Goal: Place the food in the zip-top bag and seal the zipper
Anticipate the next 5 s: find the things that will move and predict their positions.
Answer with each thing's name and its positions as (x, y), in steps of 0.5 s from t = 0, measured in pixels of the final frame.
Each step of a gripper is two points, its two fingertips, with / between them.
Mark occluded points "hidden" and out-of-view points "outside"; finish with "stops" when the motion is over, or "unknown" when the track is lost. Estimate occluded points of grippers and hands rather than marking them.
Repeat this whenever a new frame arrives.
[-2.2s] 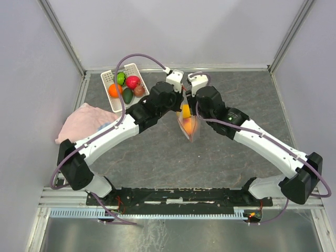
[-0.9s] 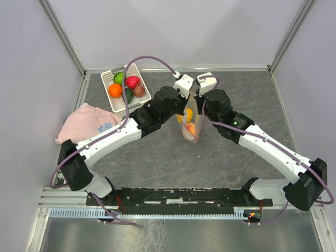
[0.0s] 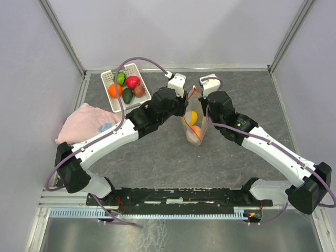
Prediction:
clear zip-top bag: (195, 119) (199, 119) (202, 119) (200, 119) (197, 119) (201, 117) stops
yellow lemon: (191, 118) (196, 119) (199, 119) (198, 118) (196, 118) (200, 116) stops
peach: (194, 133) (200, 133) (205, 133) (203, 133) (200, 133) (205, 130) (207, 131) stops
robot's left gripper: (180, 100)/(188, 103) (179, 97)/(193, 102) (191, 106)/(200, 108) (183, 106)/(183, 106) (180, 105)/(184, 105) (175, 99)/(190, 100) (145, 94)/(159, 91) (123, 97)/(137, 93) (119, 97)/(132, 93) (122, 99)/(133, 96) (123, 101)/(133, 99)
robot's right gripper: (206, 99)/(206, 99) (213, 97)/(213, 97) (212, 98)/(212, 98) (213, 100)/(213, 100) (208, 99)/(208, 99) (208, 96)/(208, 96) (207, 97)/(207, 97) stops

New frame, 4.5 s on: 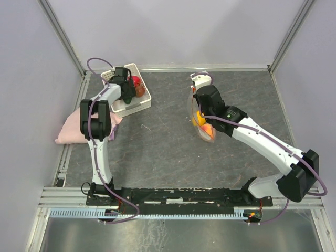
dark green avocado: (128, 96) (127, 99) (129, 95) (154, 98) (175, 101) (183, 106) (188, 109) (187, 115) (188, 118) (194, 126) (203, 130)
robot's left gripper: (122, 98)/(133, 96) (123, 101)/(133, 99) (125, 94)/(136, 91) (151, 95)/(161, 93) (174, 100)/(183, 100) (185, 105)/(193, 105) (188, 109)/(196, 108) (185, 113)/(194, 111) (188, 117)/(199, 115) (182, 116)/(196, 115) (172, 111)/(188, 110)
robot's right gripper: (206, 98)/(206, 98) (205, 98)/(205, 98) (205, 99)/(205, 99) (204, 100)/(204, 100) (204, 99)/(204, 99) (203, 99)/(203, 99) (203, 99)/(203, 99) (201, 100)/(201, 100) (198, 101)/(198, 101) stops

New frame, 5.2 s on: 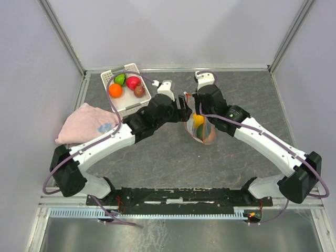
clear zip-top bag: (200, 120) (197, 118) (193, 117) (191, 116) (191, 115) (196, 116) (203, 117) stops
dark green avocado: (203, 132) (195, 128) (187, 125) (187, 127) (191, 128) (198, 129) (206, 130) stops
yellow lemon: (198, 120) (195, 118) (189, 115) (186, 115) (186, 115) (193, 114) (204, 114) stops
peach: (208, 135) (202, 134) (193, 132) (189, 132) (188, 130) (194, 129) (204, 129) stops
robot's left gripper: (176, 111)/(191, 111) (187, 110)/(187, 110) (180, 103)/(180, 103) (182, 104)/(182, 104) (183, 104)/(183, 104) (183, 99)/(183, 99) (184, 101)/(194, 105) (160, 90)/(176, 93) (128, 93)/(142, 89) (112, 89)/(126, 83) (109, 90)/(123, 86)
robot's right gripper: (198, 102)/(198, 102) (203, 101)/(203, 101) (208, 100)/(208, 100) (204, 102)/(206, 101) (200, 96)/(200, 96) (206, 93)/(206, 93) (212, 94)/(212, 94) stops

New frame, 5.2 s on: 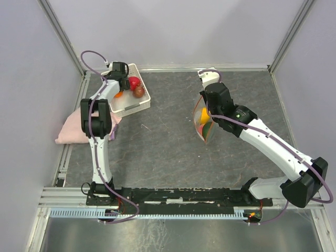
clear zip-top bag: (205, 118) (205, 119) (205, 119) (205, 119) (202, 120) (197, 122) stops
dark green avocado: (207, 130) (207, 131) (207, 131) (207, 131) (204, 132) (197, 134) (197, 135) (197, 135) (196, 136) (196, 136) hidden
orange: (117, 91) (119, 91) (119, 91) hidden hidden (169, 97) (183, 104) (184, 108) (185, 112) (185, 116) (188, 126)
yellow lemon: (205, 115) (205, 116) (205, 116) (203, 117) (202, 118) (200, 119) (198, 119) (199, 118) stops
robot's left gripper: (110, 92)/(123, 89) (114, 95)/(125, 92) (114, 94)/(126, 90) (126, 95)/(138, 91) (147, 98)/(159, 95) (167, 101)/(177, 100) (183, 108)/(192, 110) (183, 119)/(193, 120) (182, 118)/(194, 119) (182, 119)/(194, 120) (180, 121)/(194, 121)
robot's right gripper: (213, 94)/(213, 94) (213, 95)/(213, 95) (212, 95)/(212, 95) (211, 97)/(211, 97) (205, 97)/(205, 97) (200, 100)/(200, 100) (197, 100)/(197, 100) (196, 101)/(196, 101) (194, 102)/(194, 102) stops

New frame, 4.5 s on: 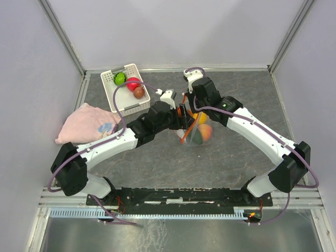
clear zip-top bag: (195, 123) (195, 123) (195, 123) (194, 122) (193, 121) (189, 123) (190, 122) (189, 120) (189, 120) (192, 117) (195, 115)
dark green avocado: (196, 136) hidden hidden hidden hidden (181, 139) (183, 139) (182, 136) (183, 133) (188, 130) (191, 129)
orange: (185, 115) (188, 125) (190, 134) (191, 134) (193, 133) (191, 133) (192, 133) (193, 129) (194, 123) (197, 120) (200, 119)
yellow lemon: (201, 118) (201, 118) (201, 118) (197, 120) (193, 122) (181, 128) (186, 126) hidden hidden hidden (191, 118)
peach: (204, 132) (205, 131) (205, 131) (202, 134) (199, 137) (183, 142) (185, 142) (186, 141) (186, 140) (193, 137) (198, 135)
robot's left gripper: (181, 120)/(194, 120) (180, 121)/(193, 121) (172, 120)/(186, 120) (176, 128)/(179, 128) (184, 124)/(184, 124) (186, 120)/(186, 120) (186, 120)/(186, 120) (186, 119)/(186, 119) (188, 117)/(188, 117) (186, 115)/(186, 115) (183, 117)/(185, 117)
robot's right gripper: (192, 103)/(192, 103) (192, 103)/(192, 103) (192, 103)/(192, 103) (192, 102)/(192, 102) (197, 99)/(197, 99) (199, 98)/(199, 98) (198, 103)/(208, 99) (198, 118)/(208, 115) (201, 115)/(201, 115) (205, 104)/(205, 104) (208, 105)/(208, 105)

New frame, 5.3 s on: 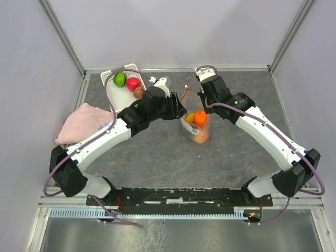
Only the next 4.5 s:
clear zip-top bag: (196, 115) (202, 118) (204, 119) stops
orange: (201, 119) (206, 118) (208, 118) stops
red apple: (133, 83) hidden hidden (133, 83) (133, 83) (132, 82) (131, 80) (128, 77) stops
yellow lemon: (192, 119) (198, 120) (200, 121) stops
peach: (201, 135) (211, 131) (215, 129) stops
bright green striped fruit: (120, 79) (120, 79) hidden hidden hidden hidden hidden (112, 80) hidden (114, 82)
robot's left gripper: (177, 111)/(186, 111) (156, 97)/(170, 93) (129, 94)/(141, 87) (122, 92)/(133, 83) (126, 89)/(136, 80) (127, 86)/(136, 77) (127, 87)/(137, 79) (126, 87)/(135, 81) (122, 90)/(133, 83) (110, 83)/(124, 79)

